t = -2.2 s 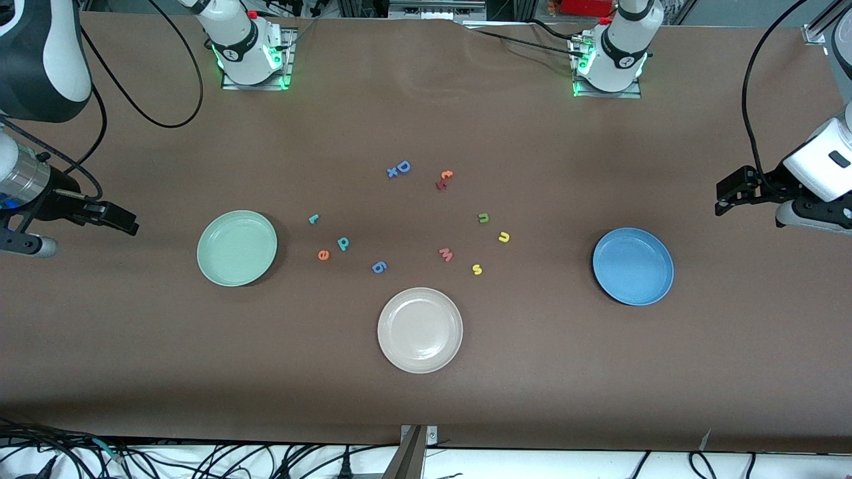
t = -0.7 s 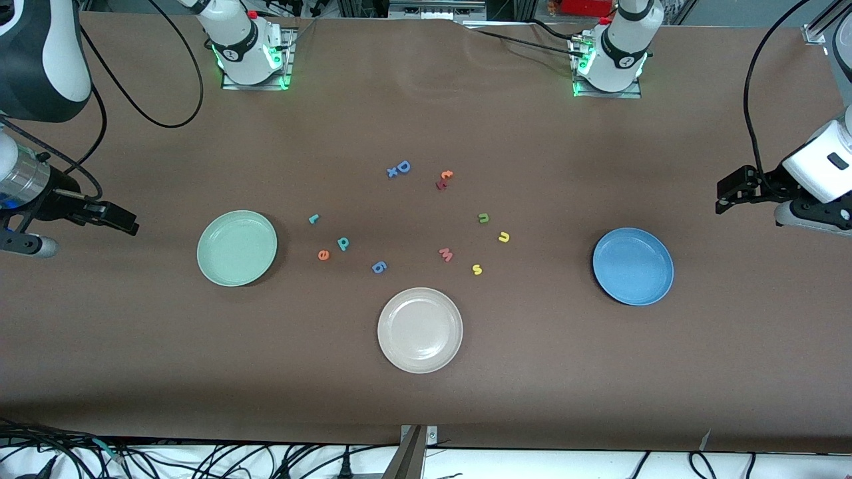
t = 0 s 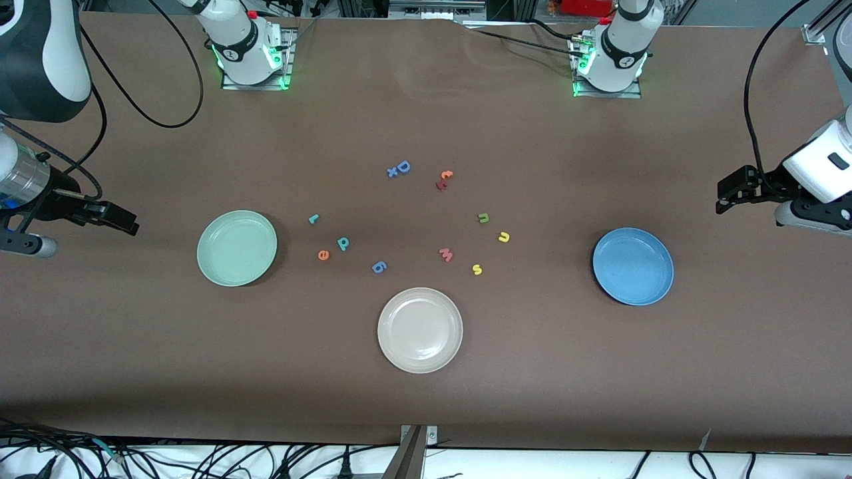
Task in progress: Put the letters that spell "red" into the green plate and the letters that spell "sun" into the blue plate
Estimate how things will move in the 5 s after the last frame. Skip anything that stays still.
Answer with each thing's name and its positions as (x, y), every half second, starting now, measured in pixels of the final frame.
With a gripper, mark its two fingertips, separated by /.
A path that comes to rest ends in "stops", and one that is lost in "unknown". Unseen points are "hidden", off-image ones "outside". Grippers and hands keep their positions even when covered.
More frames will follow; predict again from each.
robot's left gripper: (718, 209)/(774, 220) (718, 209)/(774, 220) (718, 209)/(774, 220) (718, 209)/(774, 220) (718, 209)/(774, 220) (718, 209)/(774, 220) (718, 209)/(774, 220) (718, 209)/(774, 220) (718, 209)/(774, 220) (703, 214)/(756, 225) (637, 229)/(682, 242)
robot's right gripper: (89, 222)/(135, 231) (89, 222)/(135, 231) (89, 222)/(135, 230) (89, 222)/(135, 230) (89, 222)/(135, 230) (89, 222)/(135, 230) (89, 222)/(135, 230) (90, 222)/(135, 230) (94, 219)/(140, 227) (162, 217)/(205, 229) (253, 238)/(292, 251)

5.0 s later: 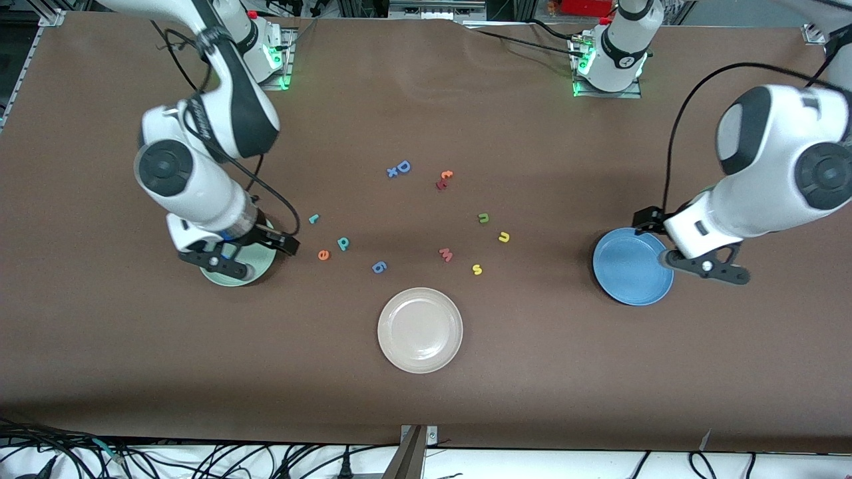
robot's left gripper: (639, 229)/(685, 241) (588, 242)/(630, 253) (547, 249)/(585, 260) (512, 253)/(547, 267) (498, 247)/(531, 260) (493, 236)/(525, 248) (492, 228)/(524, 240) (490, 222)/(521, 234) (491, 224)/(522, 237) (492, 227)/(521, 238) (495, 230)/(517, 238)
robot's right gripper: (251, 238)/(289, 250) (285, 253)/(320, 265) (299, 255)/(333, 265) (302, 257)/(335, 266) (306, 253)/(332, 261) (308, 254)/(333, 262) (314, 254)/(335, 262) (321, 256)/(331, 259) (306, 249)/(316, 252) (239, 241)/(250, 244) (243, 241)/(253, 243)

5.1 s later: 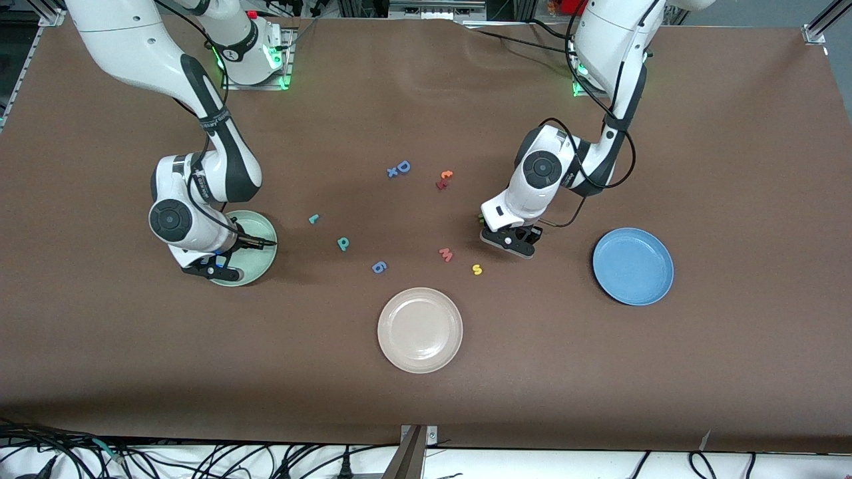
robot's left gripper: (495, 230)/(517, 238) (498, 232)/(512, 237) (499, 233)/(511, 237) (501, 233)/(510, 237) (506, 235)/(515, 239) (539, 240)/(549, 243) (579, 243)/(589, 248) (612, 249)/(622, 254) (636, 261)/(645, 267) (632, 266)/(641, 272) (631, 273)/(641, 279)
robot's right gripper: (245, 242)/(255, 244) (238, 241)/(264, 246) (283, 232)/(313, 243) (322, 240)/(347, 254) (330, 237)/(352, 256) (335, 234)/(354, 253) (337, 232)/(353, 249) (340, 235)/(350, 246) stops

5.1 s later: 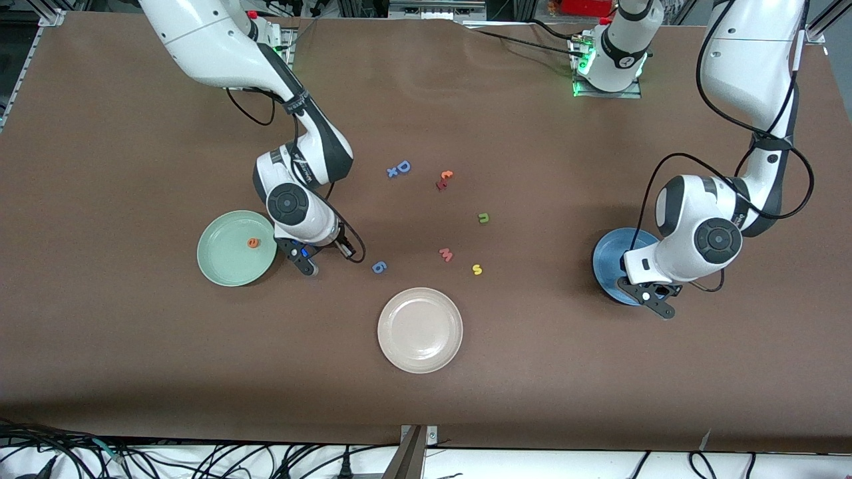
robot's left gripper: (630, 273)/(643, 282) (621, 267)/(654, 287) (592, 262)/(626, 277) (546, 248)/(582, 255) (504, 231)/(539, 232) (484, 227)/(519, 227) (478, 220)/(512, 220) (469, 214)/(502, 213) (471, 214)/(501, 213) (477, 215)/(496, 214) (479, 216)/(494, 215)
robot's right gripper: (340, 237)/(346, 244) (270, 235)/(278, 242) (219, 243)/(228, 248) (227, 241)/(241, 247) (235, 230)/(265, 247) (293, 222)/(318, 241) (302, 212)/(325, 230) (310, 216)/(322, 225) (314, 219)/(318, 223) (302, 217)/(307, 221) (227, 216)/(233, 220)

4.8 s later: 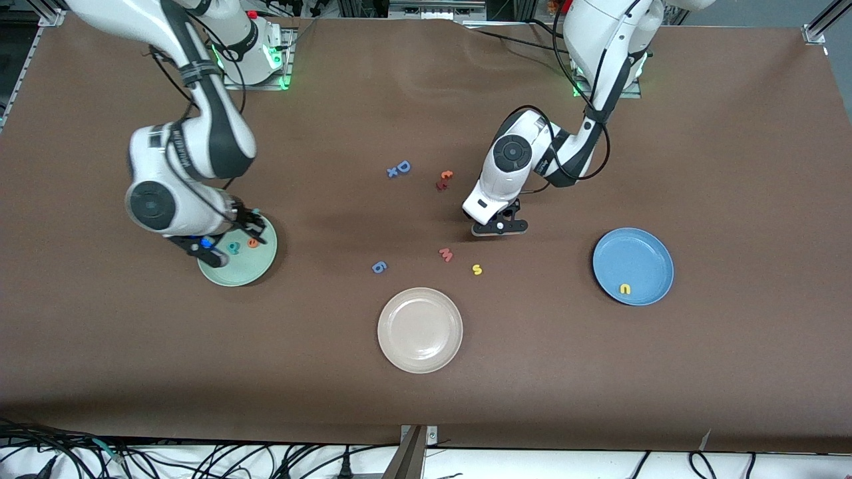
robot's left gripper: (478, 216)/(494, 215) (481, 216)/(492, 215) (482, 217)/(492, 216) (511, 232)/(522, 232) (556, 243)/(567, 244) (594, 250)/(605, 254) (629, 257)/(639, 262) (624, 259)/(646, 270) (601, 257)/(637, 268) (557, 252)/(594, 257) (509, 255)/(546, 254)
robot's right gripper: (251, 214)/(257, 218) (229, 220)/(235, 223) (235, 221)/(240, 223) (218, 225)/(242, 237) (177, 231)/(212, 248) (142, 236)/(181, 254) (115, 236)/(157, 253) (114, 236)/(156, 253) (110, 236)/(151, 254) (101, 235)/(144, 250) (100, 233)/(143, 248)

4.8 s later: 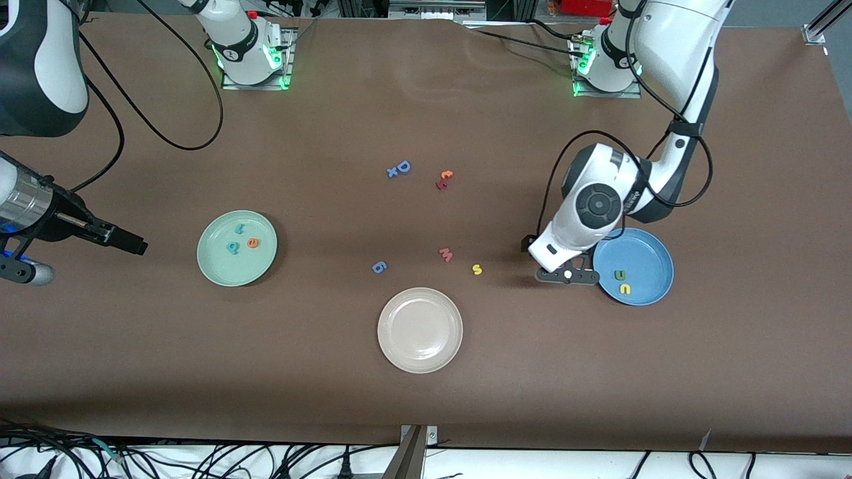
robot's left gripper: (531, 249)/(568, 251) (500, 262)/(536, 260) (474, 263)/(509, 260) (469, 264)/(503, 262) (470, 266)/(504, 263) (467, 269)/(501, 267) (465, 268)/(499, 265) (468, 269)/(497, 266) (474, 270)/(490, 268) stops

